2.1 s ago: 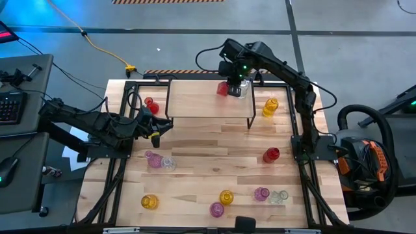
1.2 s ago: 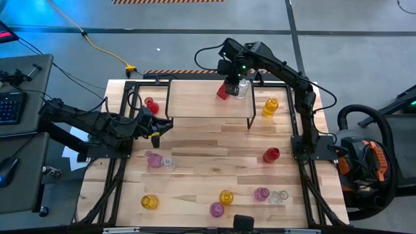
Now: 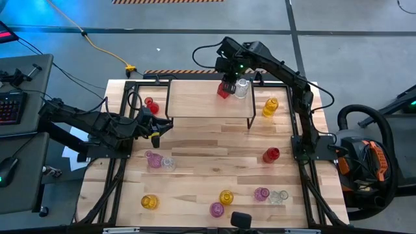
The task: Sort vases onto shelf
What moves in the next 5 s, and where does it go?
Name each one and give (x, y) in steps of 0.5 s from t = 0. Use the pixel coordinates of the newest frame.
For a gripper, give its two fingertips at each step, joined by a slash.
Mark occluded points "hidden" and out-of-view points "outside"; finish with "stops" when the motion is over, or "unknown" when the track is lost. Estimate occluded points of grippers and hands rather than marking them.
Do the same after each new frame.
robot's left gripper: (171, 121)/(173, 125) (171, 121)/(173, 125) (171, 121)/(173, 125) (171, 121)/(173, 125) (171, 121)/(173, 125) (171, 121)/(173, 125) (172, 123)/(173, 127) (164, 135)/(164, 139) (149, 142)/(150, 146) (144, 143)/(145, 147) (142, 143)/(144, 147)
robot's right gripper: (224, 82)/(225, 78) (224, 83)/(225, 79) (224, 83)/(225, 79) (224, 82)/(225, 78) (225, 80)/(226, 76) (229, 76)/(231, 72) (231, 84)/(232, 80) (227, 105)/(229, 101) (225, 121)/(227, 117) stops

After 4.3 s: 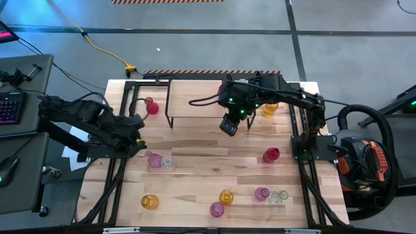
pink teardrop glass vase: (154, 159) (154, 159) (154, 159) (154, 159) (154, 159) (154, 159) (154, 160) (154, 160) (154, 158) (152, 153) (162, 131)
robot's left gripper: (145, 143)/(146, 147) (143, 143)/(145, 147) (145, 145)/(147, 149) (147, 148)/(148, 152) (147, 149)/(149, 153) (147, 150)/(148, 155) (147, 153)/(147, 154) (147, 154)/(147, 155) (149, 154)/(149, 155) (146, 148)/(146, 149) (152, 128)/(153, 129)

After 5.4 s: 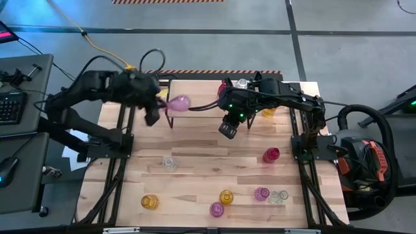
pink teardrop glass vase: (177, 104) (190, 89) (194, 90) (189, 89) (183, 88) (178, 91) (177, 92) (178, 90) stops
robot's left gripper: (166, 102)/(166, 103) (183, 89)/(183, 89) (187, 87)/(187, 88) (178, 88)/(179, 89) (175, 81)/(176, 82) (173, 82)/(174, 84) (174, 79)/(175, 82) (173, 74)/(175, 77) stops
robot's right gripper: (223, 124)/(226, 119) (223, 121)/(226, 117) (224, 120)/(226, 116) (224, 115)/(227, 110) stops

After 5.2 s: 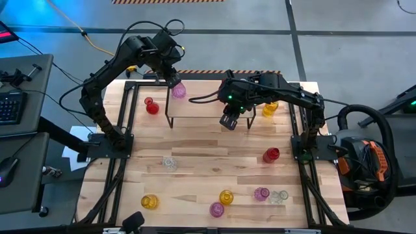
robot's left gripper: (172, 73)/(174, 75) (171, 69)/(173, 72) (158, 74)/(160, 77) (149, 81)/(150, 84) (141, 85)/(142, 88) (140, 93)/(141, 96) (143, 102)/(144, 106) stops
robot's right gripper: (224, 113)/(227, 108) (224, 113)/(227, 108) (224, 115)/(226, 111) (219, 118)/(222, 115) (208, 134)/(210, 130) (221, 156)/(224, 152) (230, 176)/(233, 172) (230, 192)/(233, 188) (228, 191)/(231, 186) (227, 197)/(230, 193) (229, 196)/(231, 194)

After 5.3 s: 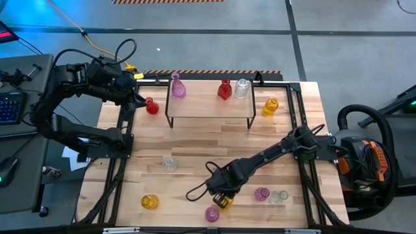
yellow glass vase: (226, 201) (226, 197) (223, 183) (212, 156) (204, 122) (202, 97) (204, 90) stops
robot's right gripper: (230, 194)/(230, 193) (232, 189)/(232, 188) (230, 179)/(230, 179) (219, 148)/(219, 148) (211, 111)/(211, 111) (208, 88)/(208, 88) (209, 81)/(209, 81) stops

